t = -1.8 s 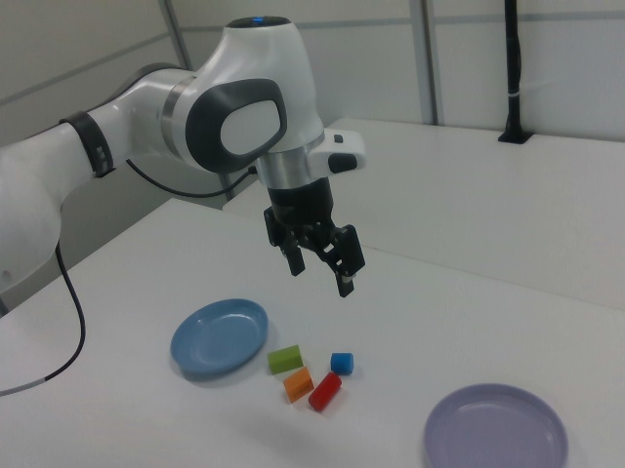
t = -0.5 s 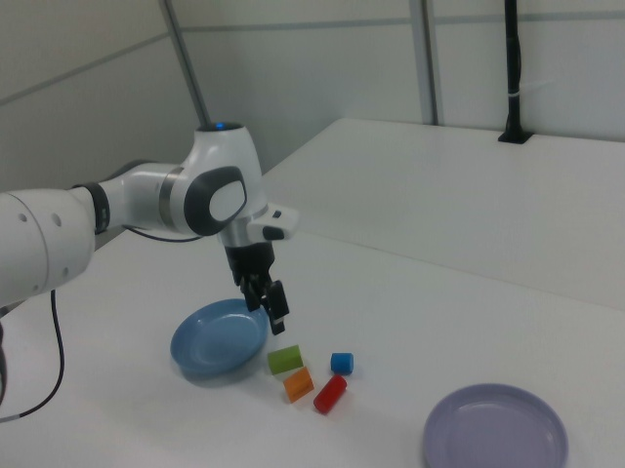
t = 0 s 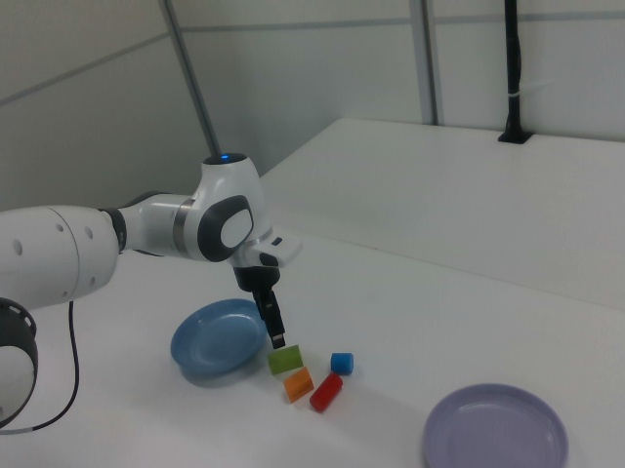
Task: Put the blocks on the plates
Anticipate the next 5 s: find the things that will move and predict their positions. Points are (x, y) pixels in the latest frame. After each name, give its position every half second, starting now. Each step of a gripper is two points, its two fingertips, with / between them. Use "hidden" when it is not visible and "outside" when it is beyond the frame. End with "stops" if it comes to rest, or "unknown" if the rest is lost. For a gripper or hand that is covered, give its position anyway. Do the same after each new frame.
green block: (285, 360) (285, 360) (285, 361) (281, 352) (273, 332) (260, 317) (235, 318) (238, 325) (245, 328) stops
gripper: (280, 347)/(270, 320) (282, 358)/(274, 331) (291, 373)/(284, 347) (296, 366)/(293, 354) (297, 353)/(294, 343) (266, 320)/(261, 311) (239, 320)/(231, 313) (246, 317)/(231, 304) (266, 350)/(251, 332) (302, 366)/(285, 344) (299, 388)/(283, 367)

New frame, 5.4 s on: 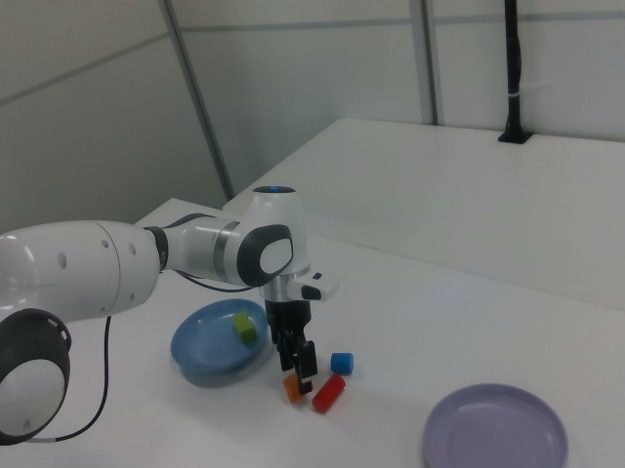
orange block: (297, 385) (276, 364) (255, 342) (235, 327) (221, 331) (223, 334) stops
blue cylinder block: (342, 364) (342, 364) (342, 364) (342, 364) (342, 364) (342, 364) (342, 364) (342, 364) (342, 364) (342, 364) (356, 354)
gripper: (306, 392)/(289, 371) (299, 392)/(291, 382) (285, 369)/(277, 361) (239, 328)/(227, 324) (233, 335)/(219, 336) (240, 330)/(206, 334) (303, 318)/(263, 317) (365, 346)/(319, 343) (367, 354)/(324, 351) (362, 374)/(326, 371) (353, 373)/(334, 370)

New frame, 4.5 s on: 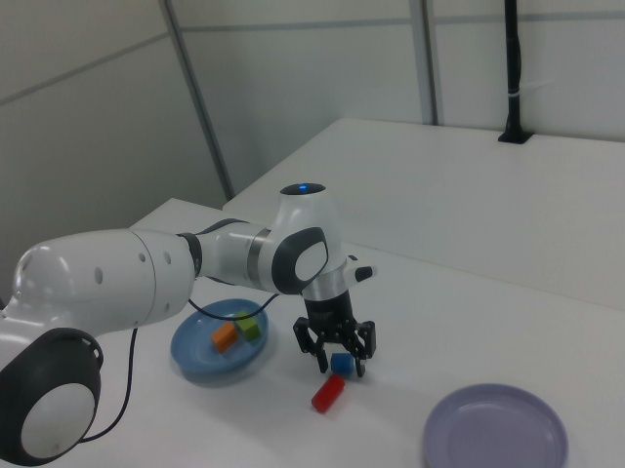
blue cylinder block: (342, 364) (356, 354) (393, 363) (463, 397) (495, 416) (506, 427) stops
red cylinder block: (328, 393) (328, 393) (328, 393) (328, 393) (328, 393) (328, 393) (328, 393) (326, 392) (325, 393) (315, 369) (340, 369)
gripper: (362, 374)/(326, 371) (353, 373)/(334, 370) (404, 365)/(384, 360) (483, 409)/(460, 402) (520, 444)/(490, 434) (508, 431)/(452, 411) (382, 393)/(340, 371) (338, 391)/(309, 377) (338, 394)/(325, 388) (316, 359)/(302, 354) (375, 380)/(359, 374)

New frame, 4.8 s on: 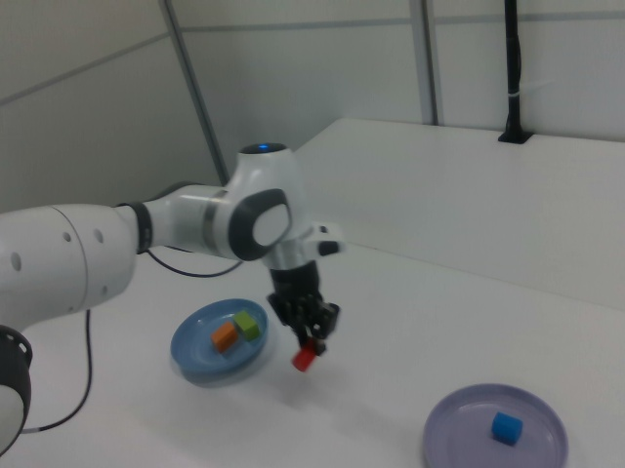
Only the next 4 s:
red cylinder block: (309, 353) (381, 390) (453, 426) (469, 434) stops
gripper: (320, 353)/(306, 348) (451, 426)/(432, 417) (482, 434)/(464, 425) (488, 418)/(446, 398) (388, 336)/(349, 317) (302, 285)/(264, 269) (276, 275)/(238, 260) (308, 290)/(262, 274) (314, 298)/(269, 281)

